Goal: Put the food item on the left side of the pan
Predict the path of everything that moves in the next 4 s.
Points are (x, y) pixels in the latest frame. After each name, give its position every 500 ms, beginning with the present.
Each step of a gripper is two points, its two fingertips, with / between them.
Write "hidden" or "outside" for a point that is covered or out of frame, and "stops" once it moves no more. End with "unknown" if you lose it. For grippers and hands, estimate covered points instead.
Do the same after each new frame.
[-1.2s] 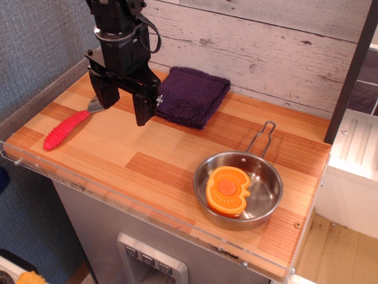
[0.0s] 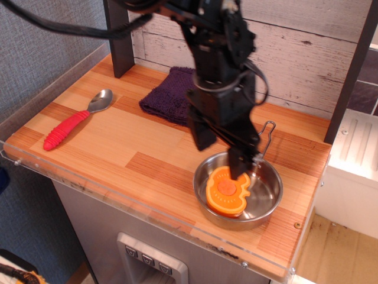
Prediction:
orange toy pumpkin half: (227, 191) (225, 195) (223, 196) (215, 168) (174, 136) (127, 144) (128, 151) (130, 157) (128, 160)
black robot gripper: (204, 147)/(237, 176) (212, 177)/(243, 204) (219, 194)/(247, 220) (214, 168)/(241, 192) (172, 135)/(202, 155) (121, 142)/(152, 158) (121, 145)/(152, 162) (113, 122)/(146, 140) (106, 108)/(139, 126)

